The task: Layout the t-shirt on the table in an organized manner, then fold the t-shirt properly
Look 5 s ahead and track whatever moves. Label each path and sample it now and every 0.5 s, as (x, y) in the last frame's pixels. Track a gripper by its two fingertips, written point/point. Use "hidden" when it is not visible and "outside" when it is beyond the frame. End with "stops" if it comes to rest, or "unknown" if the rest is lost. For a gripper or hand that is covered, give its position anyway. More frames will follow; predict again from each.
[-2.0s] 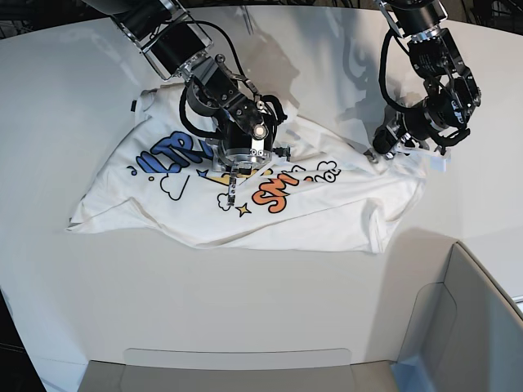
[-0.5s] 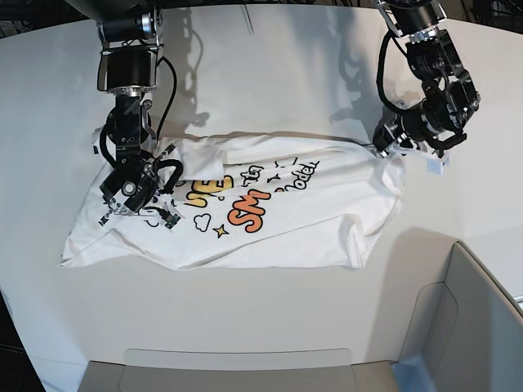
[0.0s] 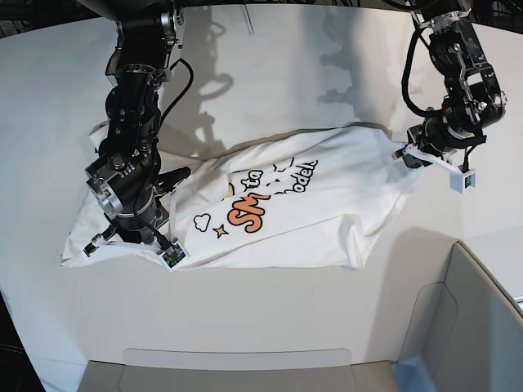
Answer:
white printed t-shirt: (239, 198) (239, 197) (236, 185) (232, 172) (229, 164) (229, 157) stops
robot's left gripper: (402, 161)/(401, 161) (406, 157)/(405, 157) (406, 157)/(405, 157) (405, 158)/(405, 158) (404, 156)/(403, 157) (402, 116)/(402, 116) (402, 114)/(401, 114) (402, 117)/(401, 117) (398, 115)/(397, 116) stops
robot's right gripper: (145, 234)/(144, 235) (148, 203)/(147, 204) (143, 116)/(142, 117) (113, 64)/(112, 64) (57, 61)/(56, 61) (77, 69)/(76, 69) (73, 63)/(72, 63) (100, 85)/(92, 87) (76, 116)/(68, 118) (37, 211)/(29, 213) (84, 194)/(76, 196)

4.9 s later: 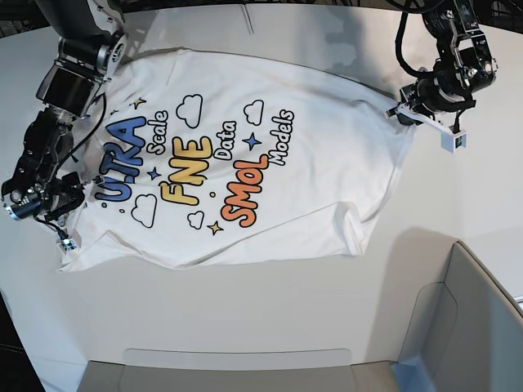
white printed t-shirt: (229, 157) (237, 163) (255, 180) (255, 180) (255, 180) (255, 180) (255, 180) (255, 180) (253, 180) (245, 179) (220, 172)
robot's right gripper: (79, 201)/(72, 203) (125, 217)/(119, 219) (190, 288)/(183, 290) (123, 262)/(115, 264) (130, 219)/(121, 222) (149, 210)/(138, 213) (145, 218)/(133, 218) (140, 204)/(128, 201) (124, 190)/(113, 187) (106, 180)/(105, 180) (63, 144)/(61, 144)

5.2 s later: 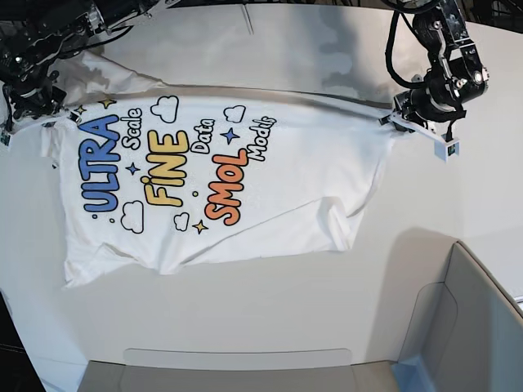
robot's left gripper: (395, 121)/(394, 121) (397, 122)/(396, 123) (382, 123)/(381, 123) (384, 121)/(383, 122) (387, 120)/(386, 120) (381, 120)/(380, 120) (380, 118)/(379, 118) stops
robot's right gripper: (52, 122)/(50, 121) (33, 104)/(25, 96) (53, 192)/(40, 190) (115, 191)/(103, 193) (156, 246)/(144, 246) (122, 274)/(110, 272) (84, 190)/(73, 188) (91, 203)/(80, 203) (91, 186)/(80, 188) (84, 174)/(72, 175) (71, 192)/(60, 191)

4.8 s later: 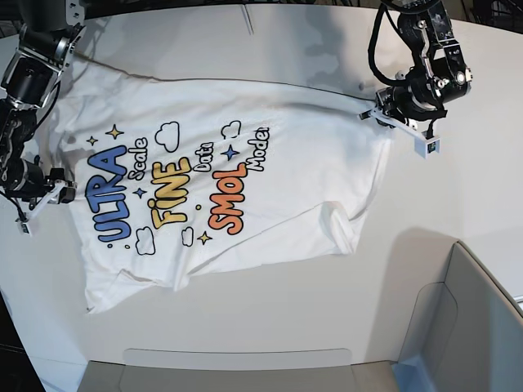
white printed t-shirt: (210, 173) (208, 173) (208, 173) (205, 174) (202, 179) (200, 180) (201, 179) (201, 177) (201, 176) (199, 171) (196, 164)
robot's right gripper: (72, 198)/(61, 196) (62, 227)/(50, 228) (41, 183)/(31, 182) (59, 181)/(58, 181) (11, 190)/(10, 190) (15, 161)/(14, 160) (13, 134)/outside (75, 80)/(60, 80) (76, 108)/(64, 104) (73, 105)/(72, 104) (58, 61)/(57, 61)

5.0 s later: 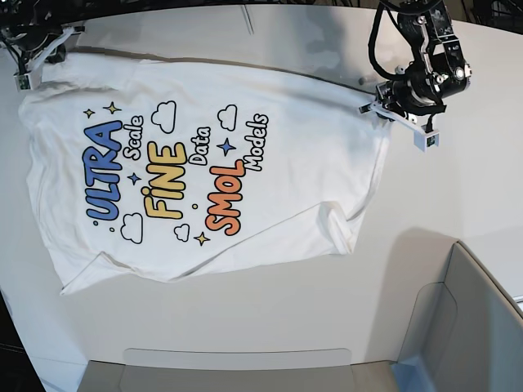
white printed t-shirt: (196, 164) (186, 154) (189, 158) (212, 150) stops
robot's left gripper: (375, 111)/(374, 112) (374, 109)/(373, 110) (385, 101)/(384, 102) (403, 104)/(402, 105) (391, 104)/(390, 105) (391, 105)/(390, 105) (390, 105)/(389, 105) stops
robot's right gripper: (58, 61)/(57, 61) (37, 30)/(36, 30) (19, 55)/(18, 55) (14, 79)/(13, 79) (64, 60)/(51, 64) (100, 77)/(87, 83) (96, 67)/(91, 70) (95, 59)/(95, 59) (57, 97)/(57, 97) (77, 84)/(67, 88) (99, 75)/(88, 79)

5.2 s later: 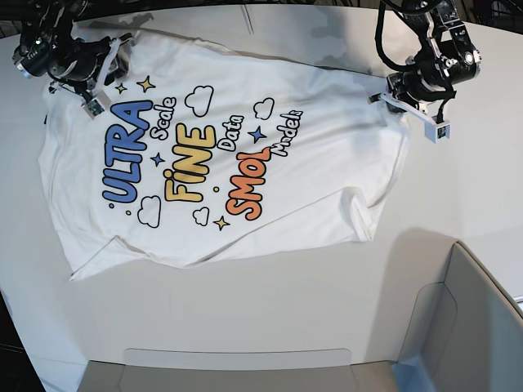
white printed t-shirt: (215, 149) (214, 147) (212, 156) (205, 170) stops
robot's left gripper: (387, 105)/(386, 105) (387, 106)/(386, 107) (386, 109)/(386, 110) (387, 135)/(386, 135) (382, 163)/(381, 163) (380, 175)/(379, 175) (378, 172)/(377, 172) (377, 168)/(376, 168) (378, 166)/(377, 167) (377, 166)/(376, 166) (373, 180)/(372, 180)
robot's right gripper: (119, 73)/(109, 78) (117, 66)/(116, 67) (63, 110)/(62, 110) (33, 153)/(32, 153) (40, 154)/(40, 154) (49, 168)/(48, 168) (56, 147)/(42, 148) (75, 140)/(61, 143) (79, 145)/(76, 146) (70, 160)/(70, 160) (52, 175)/(51, 175)

